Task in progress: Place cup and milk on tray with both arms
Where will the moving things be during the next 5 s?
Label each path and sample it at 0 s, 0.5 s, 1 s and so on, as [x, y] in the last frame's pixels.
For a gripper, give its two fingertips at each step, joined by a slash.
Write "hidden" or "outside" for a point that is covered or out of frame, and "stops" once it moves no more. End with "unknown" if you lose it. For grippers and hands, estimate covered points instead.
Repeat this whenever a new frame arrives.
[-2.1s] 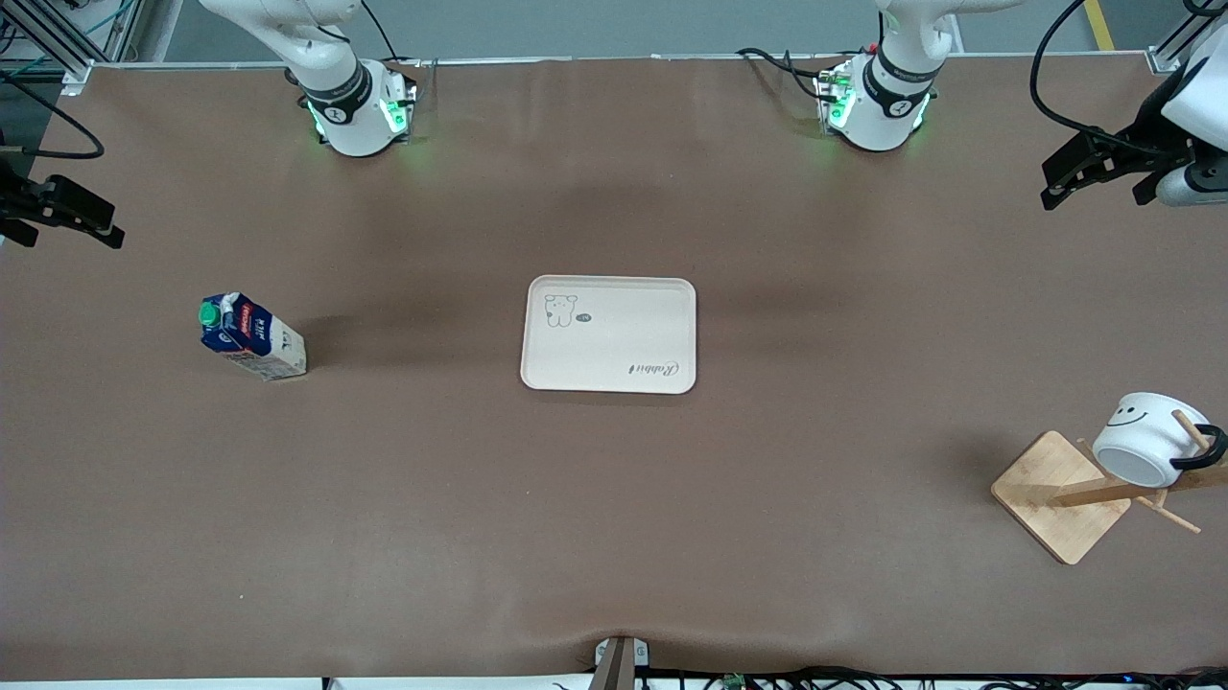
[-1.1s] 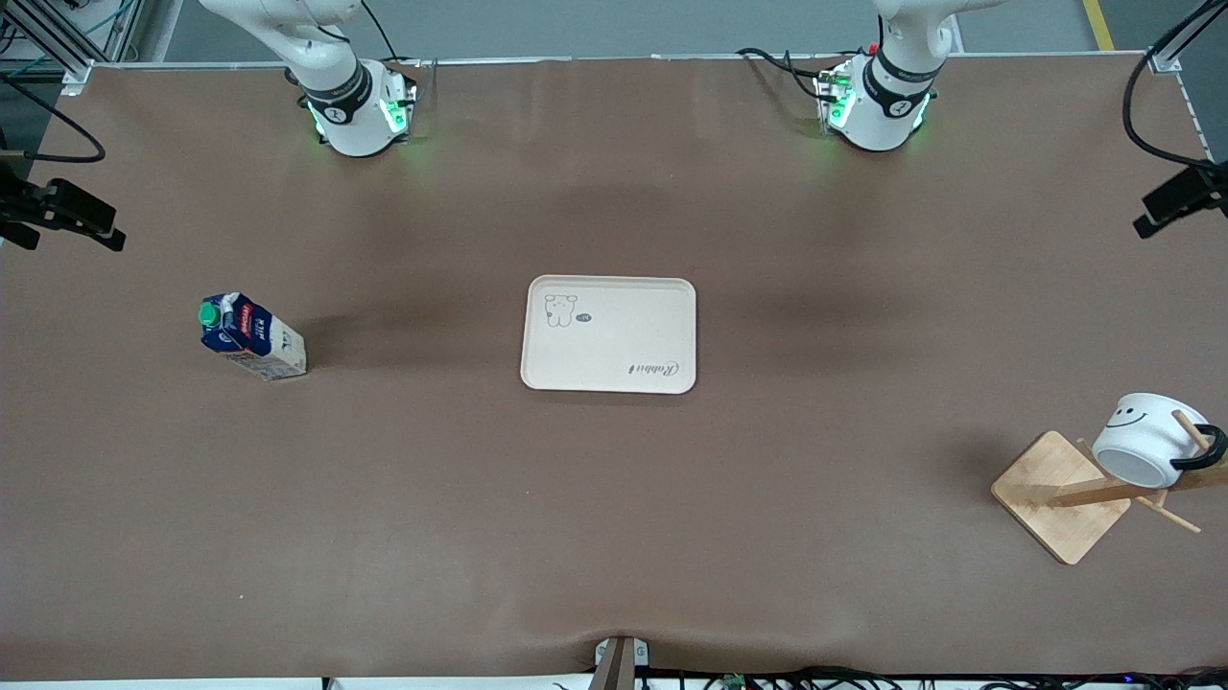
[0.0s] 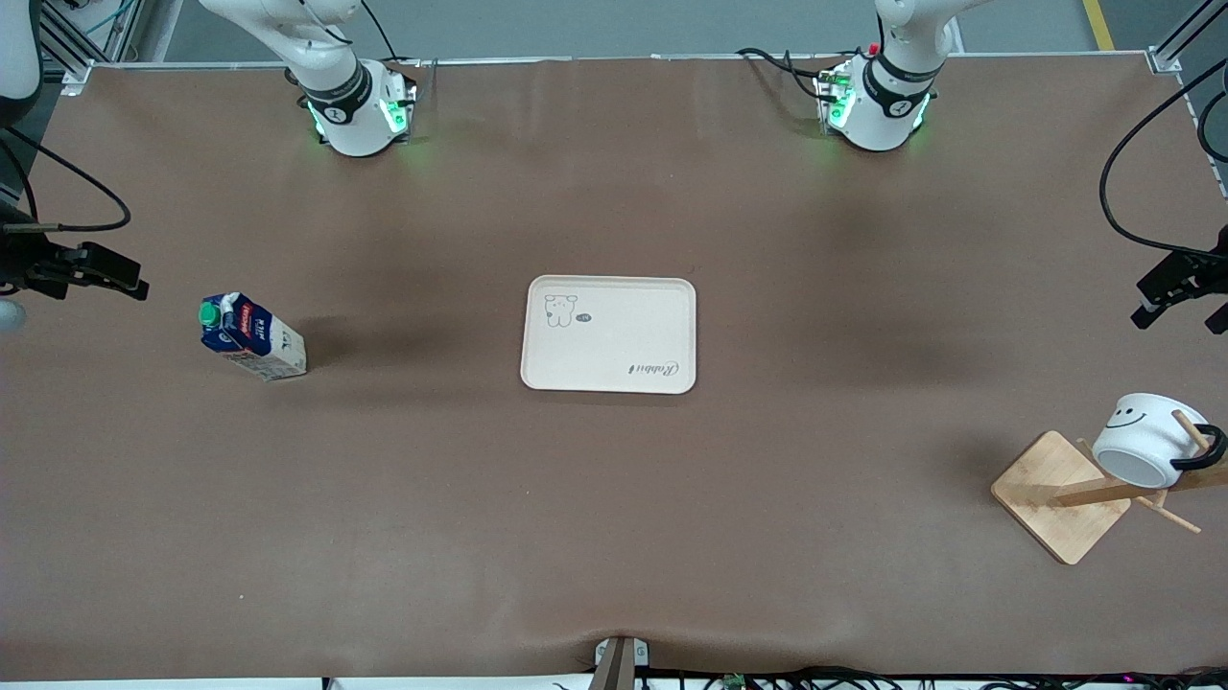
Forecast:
white smiley mug: [1151, 439] [1151, 439] [1151, 439] [1149, 447] [1148, 459] [1147, 467] [1146, 452] [1149, 443] stops
robot's left gripper: [1139, 325]/[1207, 330] [1129, 358]/[1194, 372] [1131, 379]/[1190, 396] [1146, 403]/[1193, 417] [1147, 411]/[1186, 424] [1131, 414]/[1171, 427] [1140, 394]/[1174, 410] [1151, 377]/[1184, 391] [1164, 363]/[1197, 377] [1150, 375]/[1182, 388] [1150, 399]/[1182, 413]
robot's right gripper: [68, 292]/[143, 293] [131, 308]/[192, 311] [154, 311]/[212, 314] [182, 315]/[237, 316] [171, 325]/[229, 318] [186, 319]/[241, 311] [212, 325]/[252, 317] [211, 322]/[241, 316] [197, 294]/[230, 289] [183, 300]/[218, 296] [207, 295]/[240, 292]

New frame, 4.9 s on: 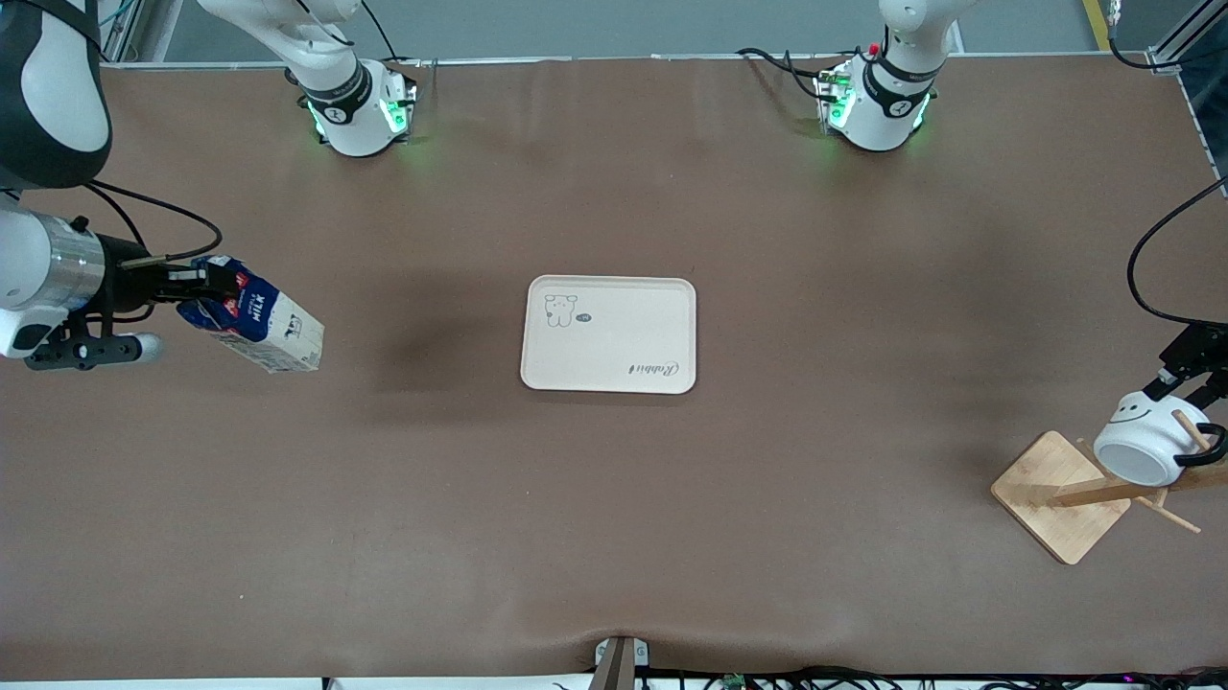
blue and white milk carton: [255, 316] [286, 314] [387, 293] [506, 300] [547, 309] [560, 312] stops
white smiley mug: [1151, 439] [1153, 439] [1149, 441] [1154, 441] [1158, 443] [1145, 419] [1101, 368] [996, 356] [877, 341] [765, 325] [688, 307]
robot's left gripper: [1151, 396]/[1183, 410] [1155, 407]/[1185, 421] [1148, 414]/[1168, 424] [1144, 420]/[1154, 425] [1142, 423]/[1146, 425] [1128, 401]/[1131, 403] [1087, 350]/[1091, 351] [973, 342]/[978, 341] [846, 335]/[850, 334] [741, 310]/[746, 309] [663, 298]/[667, 297]
robot's right gripper: [205, 295]/[238, 291] [239, 290]/[272, 288] [344, 269]/[377, 268] [487, 279]/[518, 276] [528, 295]/[557, 292] [540, 300]/[570, 296] [529, 306]/[584, 298] [498, 292]/[561, 284] [353, 312]/[421, 318] [191, 298]/[261, 308] [108, 310]/[179, 303]

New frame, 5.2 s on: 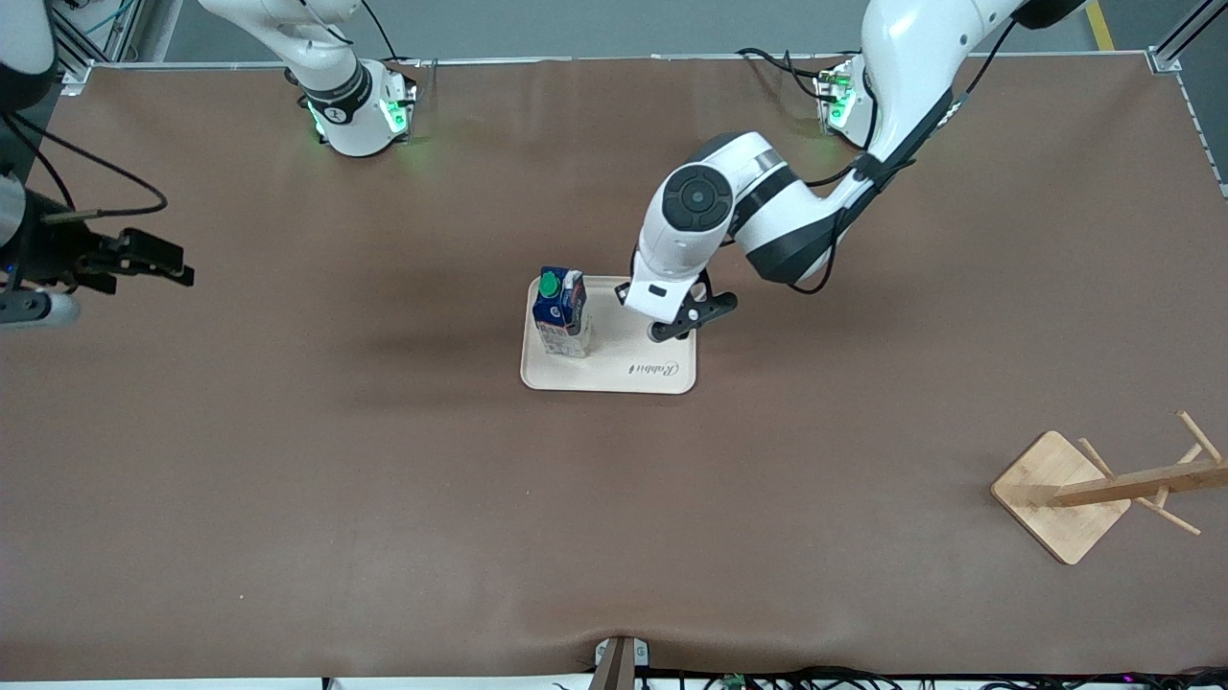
robot's left gripper: [647, 295]/[651, 293] [643, 301]/[647, 299] [643, 311]/[647, 309] [626, 337]/[657, 321] [690, 376]/[737, 345] [858, 389]/[916, 362] [977, 361]/[1046, 341] [1028, 286]/[1108, 265] [1039, 224]/[1122, 213] [1063, 204]/[1149, 200] [1058, 206]/[1143, 203]
robot's right gripper: [118, 285]/[190, 278] [124, 275]/[196, 268] [93, 272]/[166, 268] [91, 264]/[166, 258] [89, 263]/[164, 258] [90, 264]/[165, 258] [92, 264]/[167, 258] [91, 263]/[166, 258] [92, 260]/[167, 254] [86, 259]/[162, 253] [69, 256]/[147, 254]

